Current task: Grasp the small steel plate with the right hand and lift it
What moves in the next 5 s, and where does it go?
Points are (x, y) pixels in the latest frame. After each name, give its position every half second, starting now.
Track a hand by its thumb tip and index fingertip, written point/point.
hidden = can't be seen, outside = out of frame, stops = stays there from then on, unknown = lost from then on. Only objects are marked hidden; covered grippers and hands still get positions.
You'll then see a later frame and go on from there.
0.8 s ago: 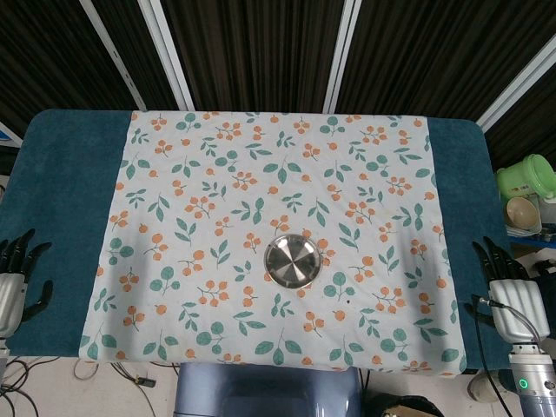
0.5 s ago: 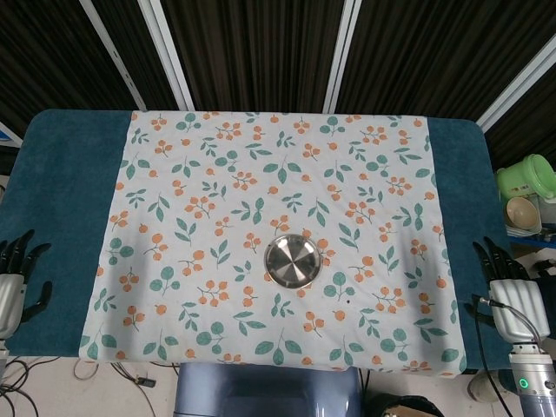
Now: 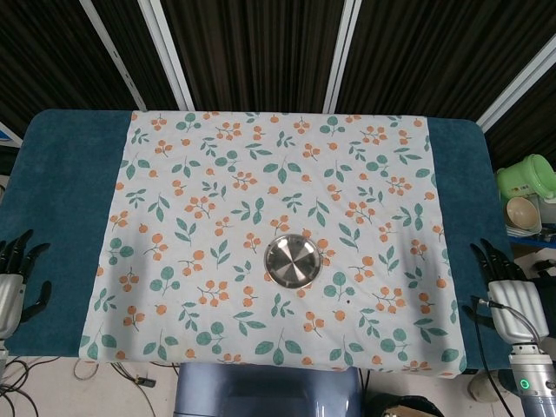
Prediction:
right hand: (463, 308)/(471, 245) (461, 309)/(469, 248) (450, 303)/(453, 242) (403, 285)/(393, 233) (358, 282)/(348, 246) (325, 284)/(318, 260) (314, 285)/(309, 262) (312, 290)/(308, 268) (306, 293)/(299, 266) (300, 292)/(294, 264) (297, 291)/(291, 263)

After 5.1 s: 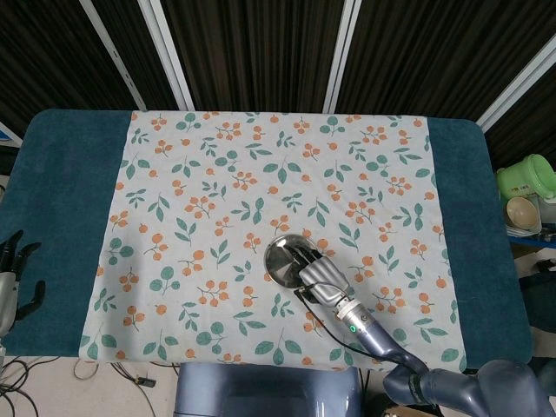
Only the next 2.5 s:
small steel plate: (293, 262) (292, 261) (291, 258) (293, 251) (299, 237) (304, 214)
right hand: (297, 291)/(291, 262) (298, 290)/(293, 260) (300, 281)/(295, 251) (304, 269)/(300, 241) (309, 251)/(306, 235) (317, 232)/(314, 213)

